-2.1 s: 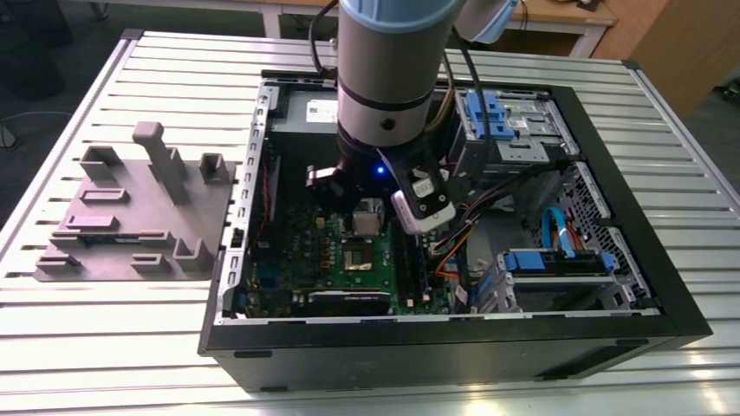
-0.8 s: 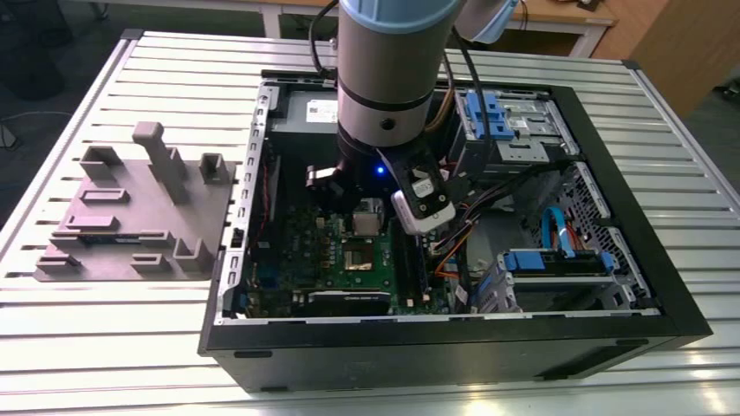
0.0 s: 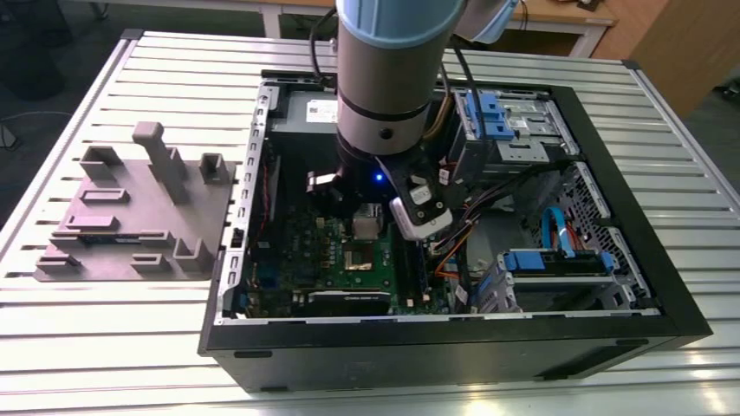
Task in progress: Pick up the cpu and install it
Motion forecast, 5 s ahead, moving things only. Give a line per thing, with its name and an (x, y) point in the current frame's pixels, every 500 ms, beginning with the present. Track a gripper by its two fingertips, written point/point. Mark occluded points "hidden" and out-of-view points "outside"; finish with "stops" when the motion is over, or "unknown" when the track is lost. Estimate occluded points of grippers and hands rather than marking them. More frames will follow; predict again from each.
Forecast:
silver square CPU chip: (365, 228) (364, 232) (362, 237) (360, 241) (360, 244) (360, 247) (359, 250) stops
gripper: (384, 231)/(354, 232) (383, 235)/(354, 235) (380, 240)/(351, 240) (378, 243)/(350, 244) (378, 248)/(349, 248) (377, 251)/(349, 251) (377, 252)/(349, 253) (377, 254)/(349, 255) stops

